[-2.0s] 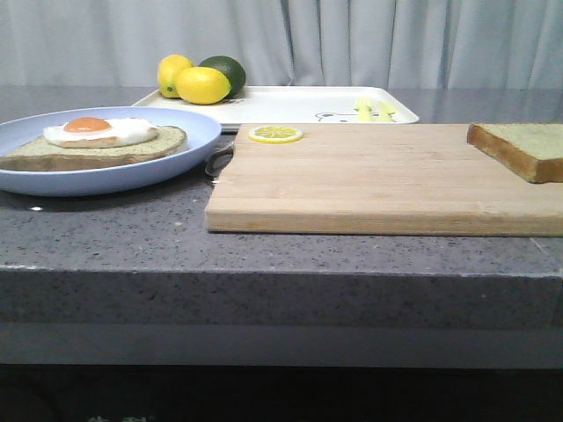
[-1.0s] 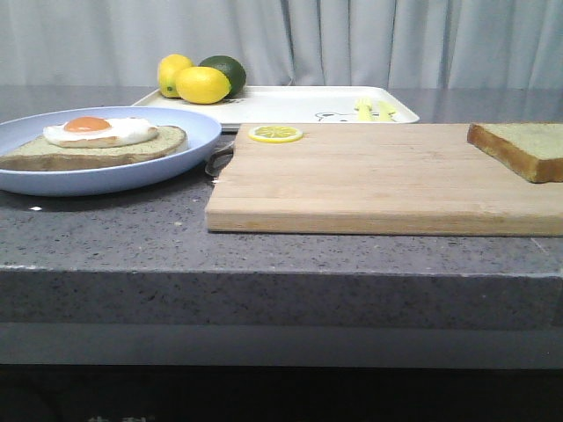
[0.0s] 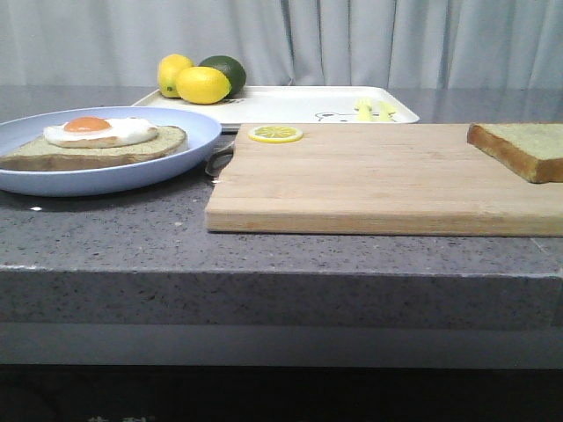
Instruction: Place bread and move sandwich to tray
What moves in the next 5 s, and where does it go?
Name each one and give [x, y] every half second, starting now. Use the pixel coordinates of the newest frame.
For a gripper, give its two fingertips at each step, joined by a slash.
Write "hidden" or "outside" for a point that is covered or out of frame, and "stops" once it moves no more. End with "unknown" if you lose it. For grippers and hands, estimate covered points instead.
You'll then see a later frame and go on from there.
bread slice: [545, 151] [545, 151] [545, 151] [545, 151] [545, 151] [545, 151] [545, 151] [541, 143] [478, 90] [248, 10] [103, 41]

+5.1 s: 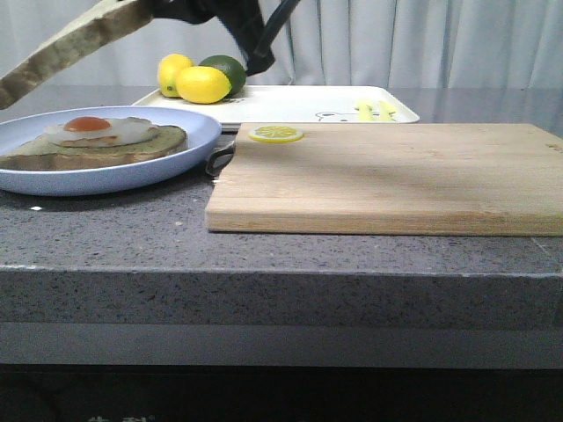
bread slice: [70, 48] [81, 91] [80, 106] [90, 113] [91, 114] [91, 114] [91, 114] [91, 114] [91, 114] [91, 114] [96, 105]
left gripper: outside outside outside outside outside outside outside outside outside [5, 147]/[0, 167] [11, 138]/[6, 156]
right gripper: [118, 0]/[146, 16] [122, 49]/[150, 64] [114, 64]/[156, 92] outside outside outside outside outside outside outside outside

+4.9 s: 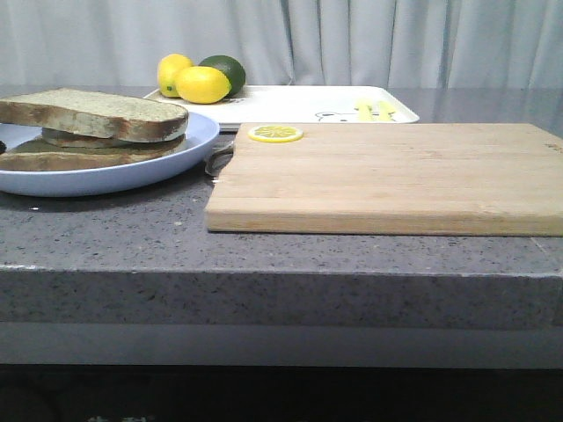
bread slice: [90, 114] [129, 60] [194, 60] [198, 67] [203, 73] stops
light blue plate: [90, 152] [127, 97] [191, 92] [195, 97] [200, 103] stops
bread slice: [91, 151] [129, 99] [190, 92] [196, 95] [201, 98] stops
fried egg: [99, 134] [131, 84] [194, 79] [198, 84] [202, 89] stops
left gripper: [4, 149]/[0, 167] [46, 88]/[35, 102] [114, 87]/[106, 96] [124, 95]/[113, 103] [126, 73]/[102, 88] outside outside outside outside outside outside

